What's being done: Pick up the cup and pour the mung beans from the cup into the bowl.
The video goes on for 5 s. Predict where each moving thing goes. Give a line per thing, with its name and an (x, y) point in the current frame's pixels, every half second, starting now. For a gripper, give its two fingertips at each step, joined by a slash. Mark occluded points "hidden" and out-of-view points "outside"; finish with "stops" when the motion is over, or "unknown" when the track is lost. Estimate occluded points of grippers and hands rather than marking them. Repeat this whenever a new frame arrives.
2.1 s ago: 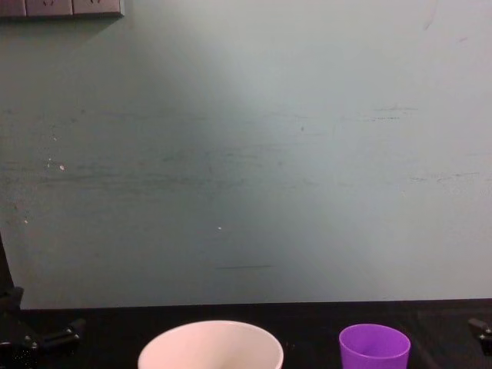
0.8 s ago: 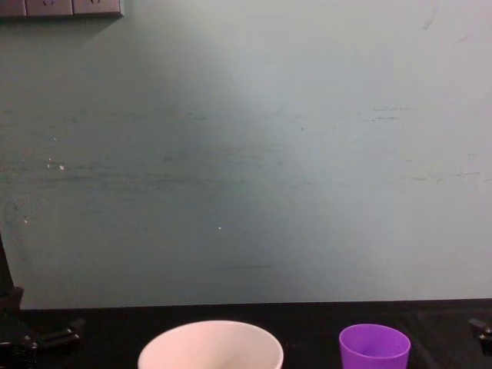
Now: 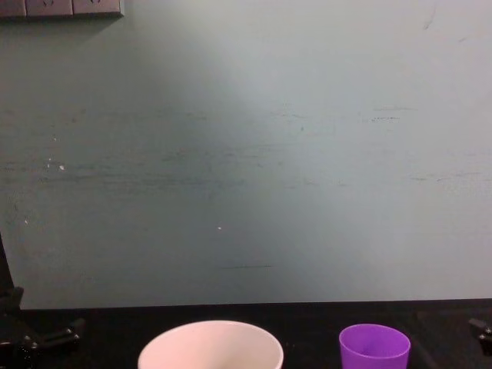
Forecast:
purple plastic cup: (373, 367) (373, 367) (373, 367) (373, 367) (373, 367) (373, 367) (373, 367) (373, 367) (373, 367) (373, 367) (371, 350)
robot's right gripper: (473, 327)/outside (473, 327)/outside (473, 327)/outside (475, 328)/outside outside/(473, 348) outside/(440, 353) outside/(441, 352) outside/(417, 356) outside/(402, 348) outside/(388, 350) outside/(380, 353)

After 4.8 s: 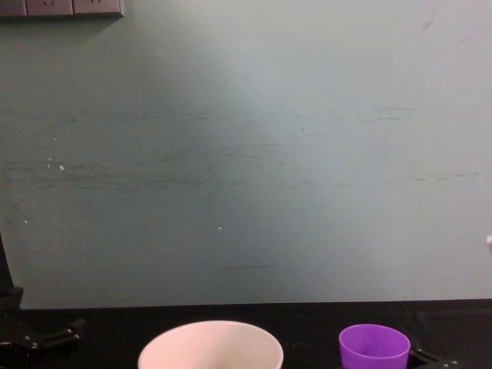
purple plastic cup: (373, 367) (369, 325) (364, 288) stops
robot's right gripper: outside/(385, 352) (339, 350)/(378, 331) (332, 274)/(372, 258) stops

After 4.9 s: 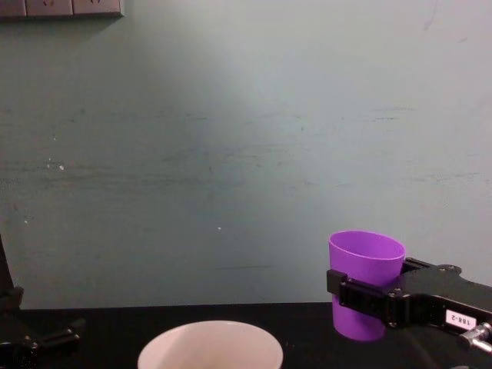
purple plastic cup: (364, 285) (364, 285) (364, 288) (330, 273) (297, 259) (270, 260) (256, 277) (246, 281) (240, 289) (238, 297) (239, 301)
robot's right gripper: (333, 277)/(372, 261) (332, 277)/(372, 261) (332, 281)/(372, 263) (312, 274)/(351, 244) (280, 271)/(312, 230) (254, 289)/(274, 236) (247, 306)/(256, 249) (244, 315)/(245, 257) (239, 324)/(233, 265) (240, 332)/(229, 274) (239, 333)/(227, 275)

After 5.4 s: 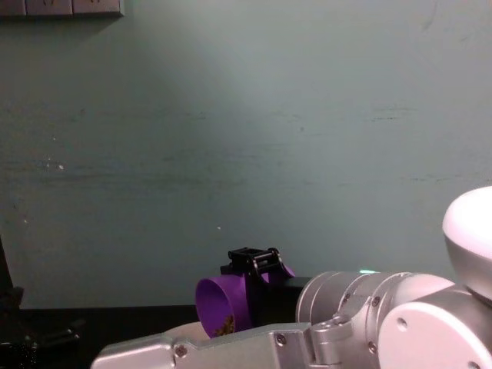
purple plastic cup: (240, 301) (240, 303) (239, 305) (239, 306) (238, 306) (238, 306) (238, 307) (239, 299) (238, 290) stops
mung beans: (226, 327) (225, 329) (224, 332) (222, 334) (220, 335) (218, 337) (219, 340) (220, 334) (220, 329) hidden hidden
robot's right gripper: (239, 332)/(226, 275) (240, 332)/(226, 275) (240, 335)/(224, 278) (240, 337)/(223, 280) (239, 334)/(221, 278) (239, 334)/(220, 279) (240, 337)/(220, 282) (242, 327)/(219, 274) (242, 318)/(216, 266) (242, 310)/(213, 261) (242, 311)/(211, 263)

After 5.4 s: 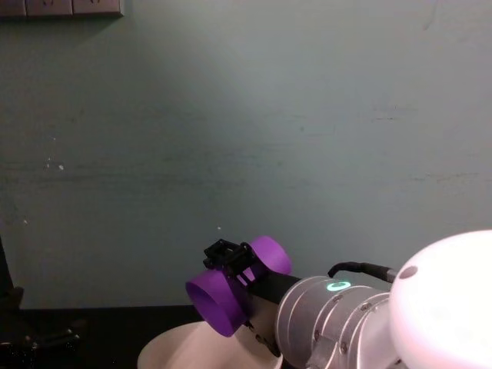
purple plastic cup: (237, 286) (263, 246) (288, 234) (312, 239) (332, 248) (331, 276) (331, 303) (335, 302) (342, 314) (341, 340) (342, 355)
robot's right gripper: (241, 314)/(211, 266) (257, 280)/(245, 224) (285, 233)/(298, 179) (289, 226)/(323, 187) (305, 257)/(343, 234) (305, 297)/(343, 279) (304, 299)/(342, 283) (310, 299)/(348, 283) (316, 309)/(354, 293) (313, 344)/(350, 327) (312, 356)/(351, 338)

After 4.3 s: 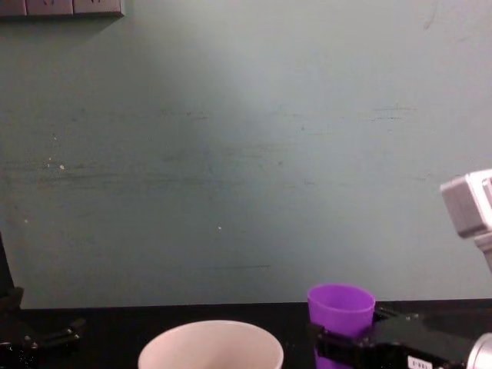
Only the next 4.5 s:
purple plastic cup: (341, 331) (342, 353) (342, 357) stops
robot's right gripper: (312, 328)/(349, 311) (314, 353)/(351, 336) (307, 353)/(358, 331) (307, 306)/(362, 284) (354, 274)/(414, 260) (399, 288)/(459, 274) (405, 330)/(460, 310) (400, 335)/(455, 313) stops

